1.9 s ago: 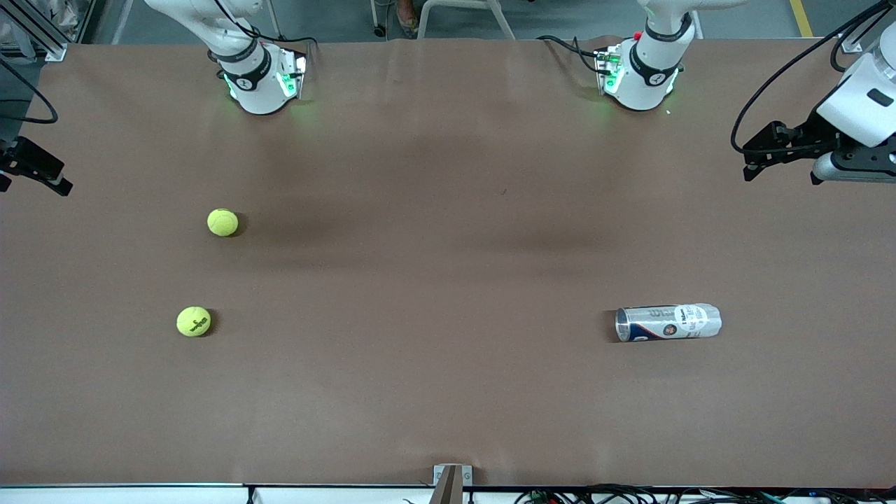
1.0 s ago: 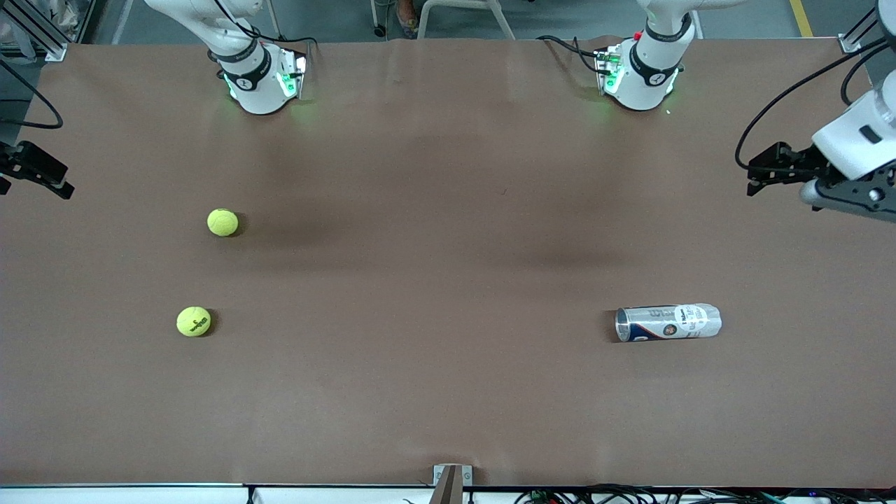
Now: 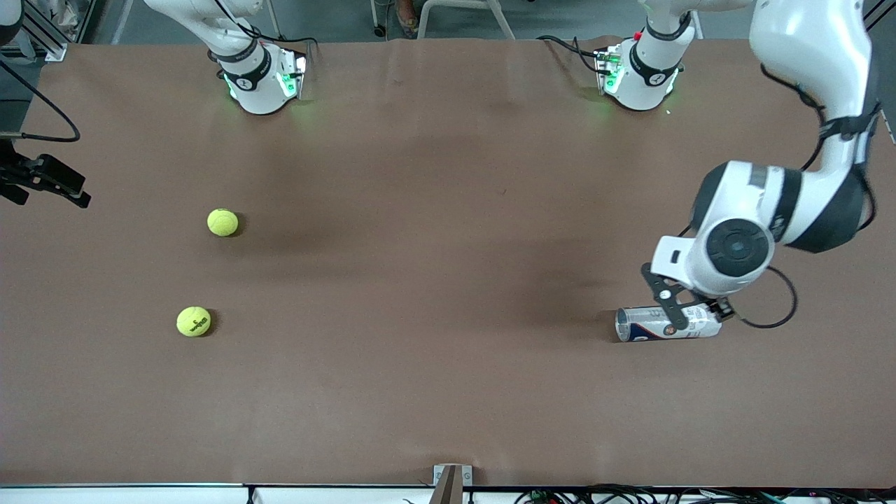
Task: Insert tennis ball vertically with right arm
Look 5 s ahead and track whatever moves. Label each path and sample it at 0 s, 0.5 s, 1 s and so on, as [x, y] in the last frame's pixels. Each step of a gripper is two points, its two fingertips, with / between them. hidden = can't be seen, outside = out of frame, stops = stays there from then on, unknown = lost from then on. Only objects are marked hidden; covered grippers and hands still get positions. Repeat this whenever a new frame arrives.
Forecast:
clear labelled tennis ball can: [668, 322] [668, 322] [668, 322] [668, 322] [669, 326] [670, 329] [672, 330] [633, 321] [580, 304] [493, 273] [463, 278]
robot's left gripper: [684, 267]/[709, 306] [669, 282]/[687, 321] [675, 290]/[688, 328] [680, 300]/[692, 337] [681, 307]/[693, 342] [681, 309]/[691, 342] [682, 314]/[691, 340] [646, 307]/[654, 333] [600, 296]/[604, 323] [515, 265]/[514, 292] [471, 266]/[471, 294]
robot's right gripper: [28, 200]/[86, 203] [31, 201]/[89, 204] [34, 201]/[91, 204] [37, 202]/[94, 204] [37, 202]/[94, 204] [38, 202]/[95, 204] [53, 211]/[107, 214] [115, 221]/[161, 222] [170, 222]/[208, 223] [187, 222]/[222, 223] [196, 224]/[230, 225]

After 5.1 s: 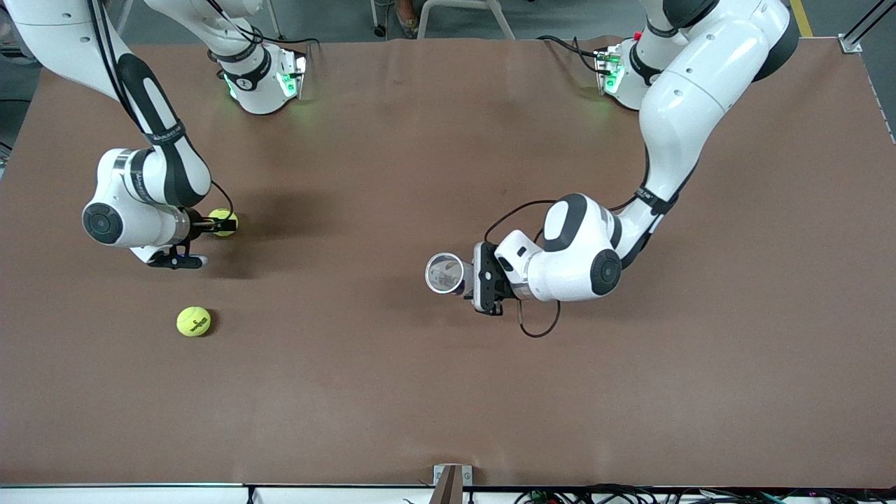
yellow tennis ball: [223, 223] [221, 223] [216, 227] [230, 248] [295, 269] [351, 269] [395, 261] [420, 258] [429, 258] [433, 260] [434, 263]
clear labelled tennis ball can: [456, 279] [435, 270] stops
robot's left gripper: [466, 268]/[465, 296] [436, 263]/[433, 289] stops
robot's right gripper: [197, 223]/[231, 224] [205, 220]/[231, 221] [199, 225]/[222, 225] [185, 252]/[213, 249] [284, 272]/[310, 264] [366, 276]/[392, 272] [393, 261]/[418, 258] [407, 254]/[432, 250] [411, 250]/[438, 246] [391, 256]/[429, 254] [223, 305]/[261, 312]

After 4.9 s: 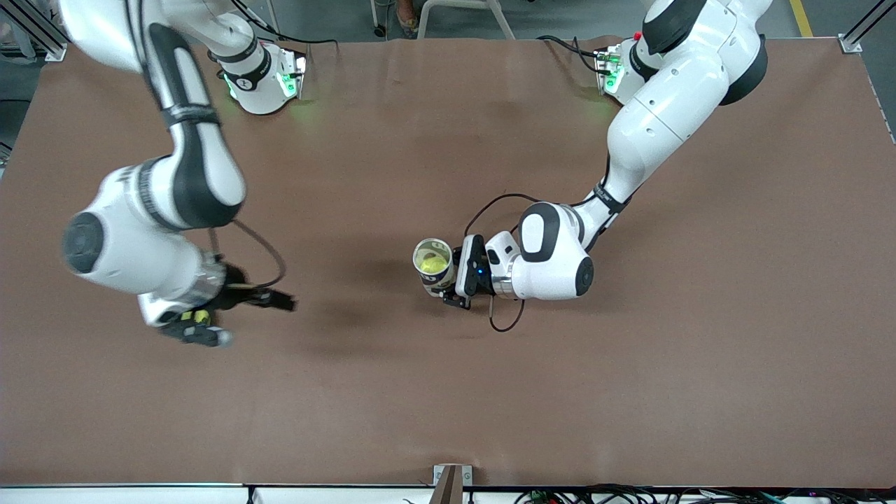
yellow tennis ball with black logo: [193, 322] [193, 322] [193, 322] [193, 322] [193, 322] [195, 324] [253, 296] [364, 250] [412, 248] [431, 256] [434, 256]
robot's right gripper: [258, 297]/[296, 305] [168, 312]/[208, 316] [166, 326]/[205, 329] [161, 322]/[200, 324] [168, 320]/[205, 322] [176, 322]/[202, 323] [224, 302]/[249, 302] [365, 238]/[391, 245] [401, 242]/[424, 254] [415, 251]/[437, 263] [418, 249]/[440, 262]

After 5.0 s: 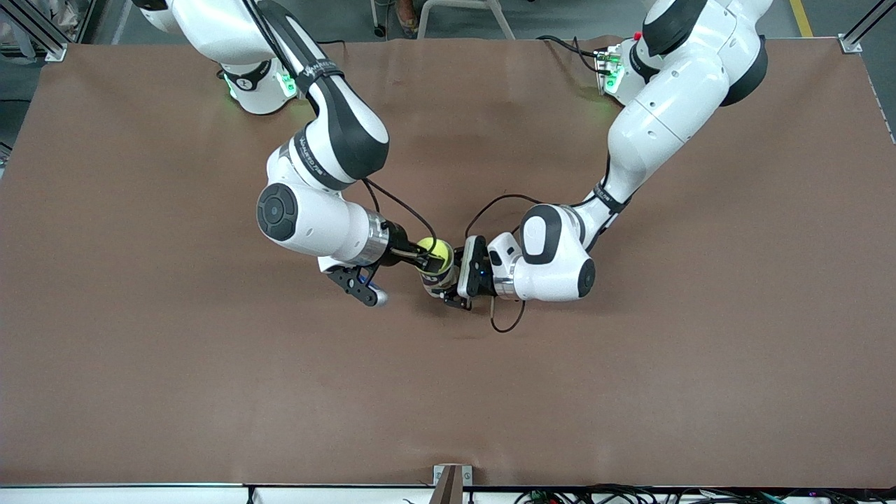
robot's left gripper: [439, 264]/[434, 291] [441, 264]/[436, 293] [450, 265]/[445, 301] [455, 270]/[454, 306] [488, 288]/[496, 324] [520, 300]/[537, 335] [559, 305]/[587, 338] [563, 291]/[605, 312] [621, 287]/[672, 296] [704, 282]/[760, 282] [731, 252]/[792, 252]
robot's right gripper: [418, 249]/[440, 262] [419, 244]/[444, 258] [410, 242]/[444, 260] [311, 251]/[351, 271] [167, 264]/[216, 279] [65, 254]/[120, 264] outside/[40, 231] outside/[49, 224] [3, 198]/[62, 202] stops

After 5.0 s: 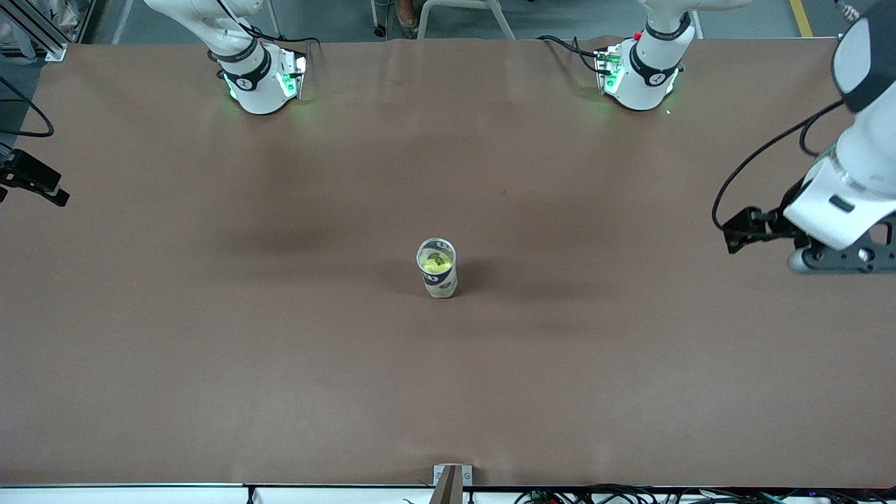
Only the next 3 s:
robot's left gripper: [732, 247]/[794, 246] [741, 190]/[804, 195] [726, 158]/[787, 163] [728, 147]/[789, 149] [743, 145]/[803, 144] [741, 146]/[801, 145] [747, 151]/[808, 149]
robot's right gripper: [6, 198]/[64, 201] [8, 198]/[66, 201] [9, 198]/[70, 201] [11, 198]/[72, 201] [16, 200]/[77, 202] [24, 200]/[84, 202] [26, 200]/[85, 202]

